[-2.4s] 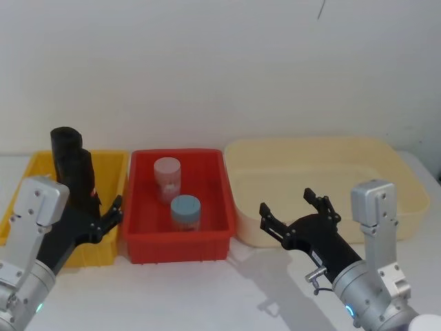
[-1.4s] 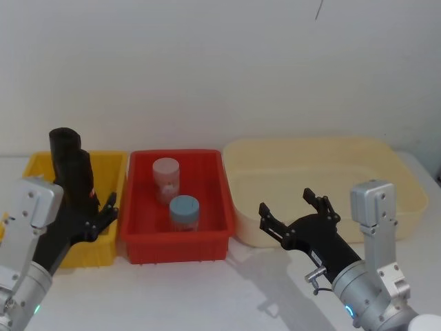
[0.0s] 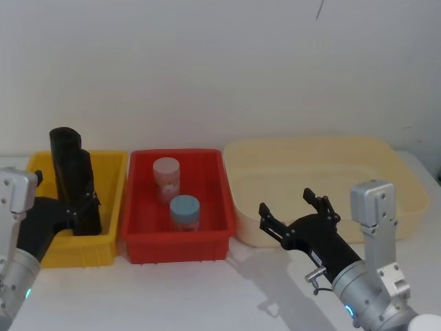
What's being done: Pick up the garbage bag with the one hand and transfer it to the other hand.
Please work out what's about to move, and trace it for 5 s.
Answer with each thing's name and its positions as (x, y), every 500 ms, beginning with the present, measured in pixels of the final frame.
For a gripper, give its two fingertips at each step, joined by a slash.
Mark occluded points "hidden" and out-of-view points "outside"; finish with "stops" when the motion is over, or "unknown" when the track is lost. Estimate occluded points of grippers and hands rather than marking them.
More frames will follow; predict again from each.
black garbage bag roll: (81, 193) (81, 193) (81, 193) (83, 193) (86, 185) (98, 159) (135, 129) (190, 128) (223, 142) (234, 144) (237, 145)
robot's left gripper: (46, 170)/(95, 182) (51, 167)/(99, 179) (63, 163)/(108, 174) (69, 157)/(101, 164) (77, 149)/(97, 154) (93, 122)/(111, 129) (136, 87)/(153, 98) (199, 90)/(214, 102) (233, 102)/(247, 114) (243, 104)/(257, 115) (246, 104)/(260, 116)
robot's right gripper: (262, 203)/(305, 188) (262, 203)/(305, 188) (262, 203)/(305, 188) (262, 203)/(305, 188) (262, 203)/(305, 188) (262, 203)/(305, 188) (262, 203)/(305, 188) (262, 203)/(305, 188) (262, 203)/(305, 188) (262, 203)/(304, 188) (246, 193)/(290, 179)

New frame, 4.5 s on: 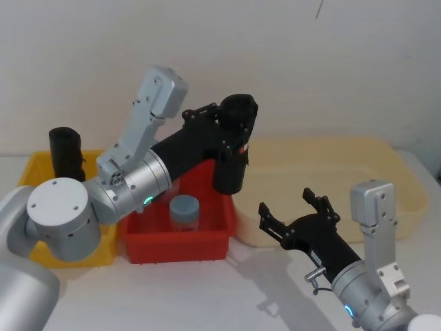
black garbage bag roll: (234, 144) (237, 145) (239, 145) (239, 145) (239, 145) (239, 145) (243, 142) (255, 142) (273, 141) (310, 129) (341, 140)
robot's left gripper: (243, 104)/(257, 115) (246, 104)/(260, 116) (247, 104)/(262, 116) (247, 104)/(262, 116) (247, 104)/(262, 116) (247, 104)/(262, 116) (247, 104)/(262, 116) (241, 98)/(270, 122) (236, 95)/(274, 126) stops
robot's right gripper: (262, 203)/(305, 188) (247, 194)/(291, 179) (228, 191)/(272, 177) (217, 188)/(261, 175) (211, 177)/(255, 165) (211, 171)/(250, 160) (221, 162)/(247, 156) (228, 156)/(253, 150) (248, 150)/(273, 146) (291, 137)/(315, 134) (328, 131)/(357, 129)

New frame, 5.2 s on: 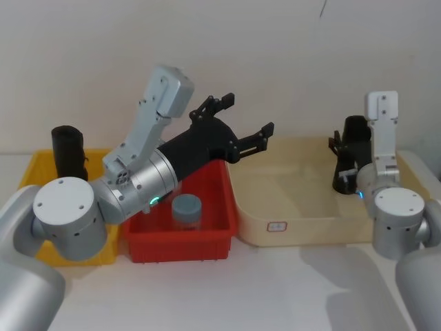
robot's left gripper: (236, 95)/(274, 126) (236, 95)/(274, 126) (212, 79)/(253, 111) (149, 63)/(196, 96) (113, 79)/(163, 109) (105, 88)/(155, 117) (102, 91)/(152, 119) stops
robot's right gripper: (337, 130)/(374, 126) (346, 113)/(390, 104) (333, 117)/(378, 105) (308, 141)/(351, 126) (263, 159)/(304, 139) (219, 186)/(258, 164) (188, 208)/(225, 184) (175, 211)/(211, 189) (166, 210)/(202, 188) (164, 211)/(201, 189) (162, 213)/(198, 192)

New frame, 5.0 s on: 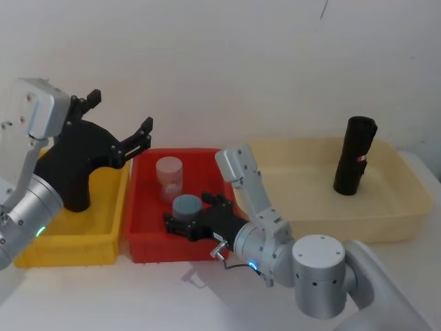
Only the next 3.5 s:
clear jar with blue lid: (185, 216) (185, 216) (188, 204) (198, 167) (239, 129) (282, 148) (302, 177) (311, 177)
robot's right gripper: (162, 213)/(198, 192) (167, 208)/(194, 193) (171, 192)/(195, 180) (185, 144)/(212, 134) (235, 107)/(262, 98) (277, 124)/(303, 115) (284, 139)/(323, 124) unknown

